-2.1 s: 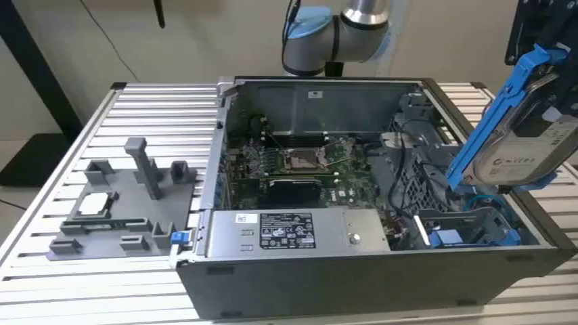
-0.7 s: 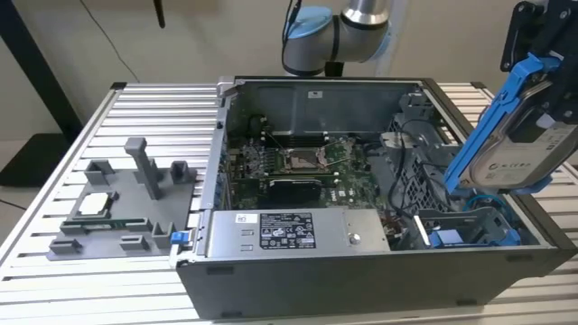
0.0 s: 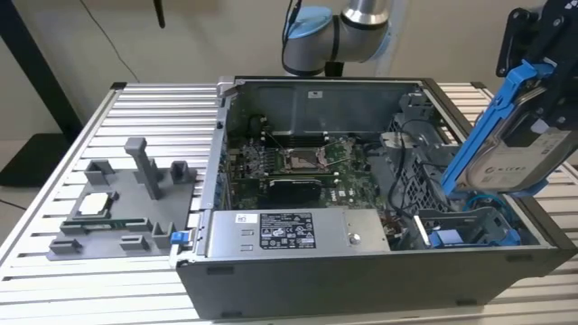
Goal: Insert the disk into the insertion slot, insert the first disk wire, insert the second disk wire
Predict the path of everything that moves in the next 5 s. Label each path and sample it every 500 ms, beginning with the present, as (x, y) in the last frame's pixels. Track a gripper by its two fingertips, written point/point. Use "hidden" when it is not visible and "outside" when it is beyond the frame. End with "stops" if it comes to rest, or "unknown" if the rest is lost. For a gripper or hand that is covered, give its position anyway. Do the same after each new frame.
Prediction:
hard disk in blue caddy: (523, 135) (521, 139) (518, 142) (515, 145) (512, 149) (510, 151) (509, 153) (508, 156) (506, 159) stops
gripper: (509, 134)/(509, 134) (506, 137)/(506, 137) (503, 140)/(503, 140) (500, 144)/(500, 144) (498, 146)/(498, 146) (496, 149)/(496, 149) (495, 152)/(495, 152) (493, 155)/(493, 155) (491, 158)/(491, 158) (489, 161)/(489, 161) (487, 163)/(487, 163)

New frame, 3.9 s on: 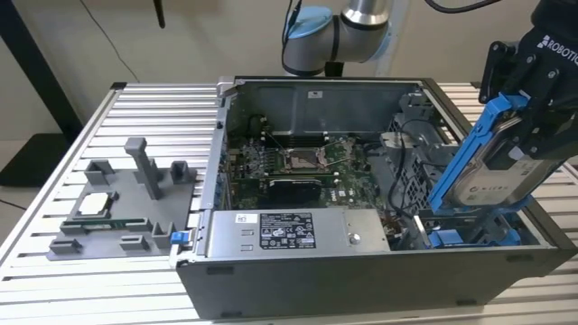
hard disk in blue caddy: (506, 159) (505, 160) (504, 161) (503, 163) (501, 164) (500, 166) (499, 168) (498, 170) (497, 172) (496, 174) (494, 176)
gripper: (491, 157)/(491, 157) (489, 160)/(489, 160) (487, 163)/(487, 163) (487, 163)/(487, 163) (487, 163)/(487, 163) (486, 164)/(486, 164) (484, 166)/(484, 166) (482, 169)/(482, 169) (481, 170)/(481, 170) stops

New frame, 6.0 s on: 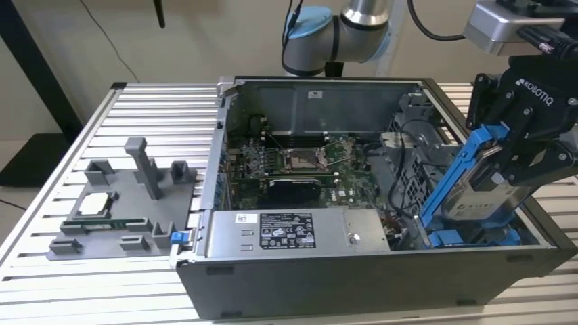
hard disk in blue caddy: (492, 181) (491, 183) (491, 184) (490, 185) (489, 187) (487, 190) (484, 193) (483, 194) (477, 202) (469, 212) (461, 223)
gripper: (477, 179)/(477, 179) (476, 181)/(476, 181) (476, 182)/(476, 182) (476, 182)/(476, 182) (474, 183)/(474, 183) (472, 186)/(472, 186) (469, 190)/(469, 190) (468, 191)/(468, 191) (468, 192)/(468, 192) (456, 158)/(495, 215) (456, 157)/(496, 215)

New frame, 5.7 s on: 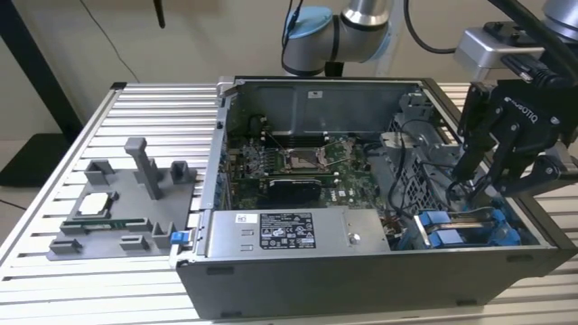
gripper: (457, 154)/(497, 211) (459, 151)/(498, 207) (460, 148)/(499, 203) (459, 144)/(498, 197) (459, 143)/(497, 196) (458, 144)/(496, 197) stops

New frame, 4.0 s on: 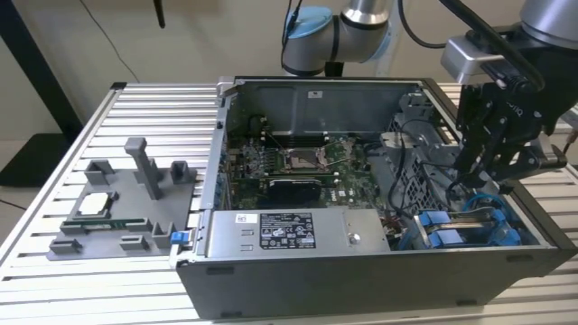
gripper: (456, 143)/(494, 196) (456, 143)/(493, 195) (455, 143)/(492, 196) (454, 143)/(491, 196) (454, 144)/(491, 196) (467, 175)/(467, 175) (467, 175)/(467, 175) (467, 175)/(467, 175) (467, 176)/(467, 176) stops

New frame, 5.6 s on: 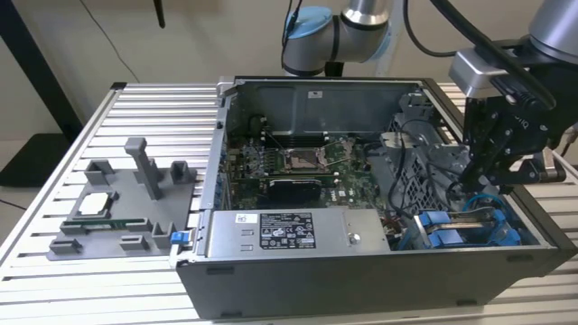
gripper: (472, 183)/(472, 183) (474, 186)/(474, 186) (477, 189)/(477, 189) (479, 193)/(479, 193) (481, 196)/(481, 196) (483, 198)/(483, 198) (485, 199)/(485, 199) (484, 201)/(484, 201) (482, 204)/(482, 204) stops

